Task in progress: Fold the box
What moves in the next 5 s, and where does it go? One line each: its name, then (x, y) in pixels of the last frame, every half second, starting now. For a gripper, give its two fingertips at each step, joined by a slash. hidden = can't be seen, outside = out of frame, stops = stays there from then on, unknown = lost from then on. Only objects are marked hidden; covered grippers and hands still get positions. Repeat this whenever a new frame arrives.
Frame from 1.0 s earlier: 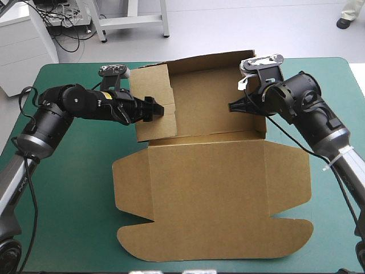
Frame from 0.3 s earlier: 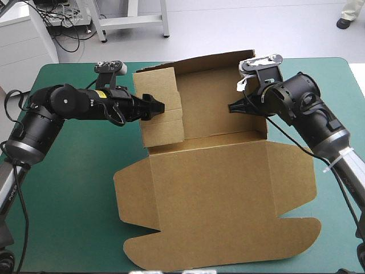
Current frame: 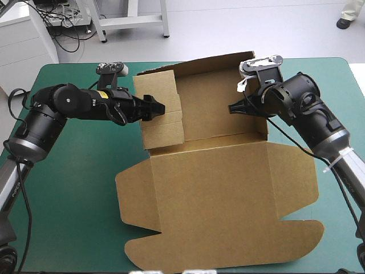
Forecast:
brown cardboard box: (214, 170) (212, 169) (212, 163) (211, 158) (208, 165) (205, 176) (203, 183) (202, 186) (200, 190) stops
left gripper: (158, 111)/(153, 111) (157, 112)/(153, 112) (156, 110)/(151, 110) (154, 108)/(148, 108) (154, 113)/(149, 113) (156, 121)/(151, 120) (156, 118)/(147, 116) (156, 110)/(140, 106) (156, 102)/(133, 96) (114, 93)/(81, 87) (83, 151)/(51, 144)
right gripper: (250, 107)/(255, 107) (248, 106)/(253, 105) (252, 105)/(258, 104) (256, 104)/(262, 103) (254, 110)/(260, 109) (251, 118)/(256, 117) (246, 118)/(258, 118) (242, 115)/(262, 115) (238, 111)/(267, 112) (236, 108)/(267, 109) (237, 118)/(266, 118)

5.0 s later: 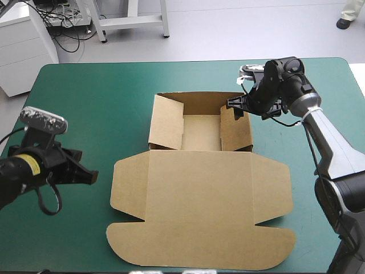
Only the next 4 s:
brown cardboard box: (200, 191) (211, 178) (222, 165) (233, 152) (263, 155) (293, 158) (317, 160) stops
left gripper: (80, 157)/(48, 150) (77, 173)/(45, 167) (74, 190)/(41, 184) (71, 206)/(37, 200) (69, 206)/(35, 200) (67, 206)/(34, 199) (66, 205)/(33, 199) (68, 201)/(34, 194) (69, 197)/(35, 191)
right gripper: (237, 119)/(266, 119) (251, 113)/(272, 113) (265, 107)/(278, 107) (279, 100)/(285, 101) outside outside outside outside (323, 123)/(364, 123)

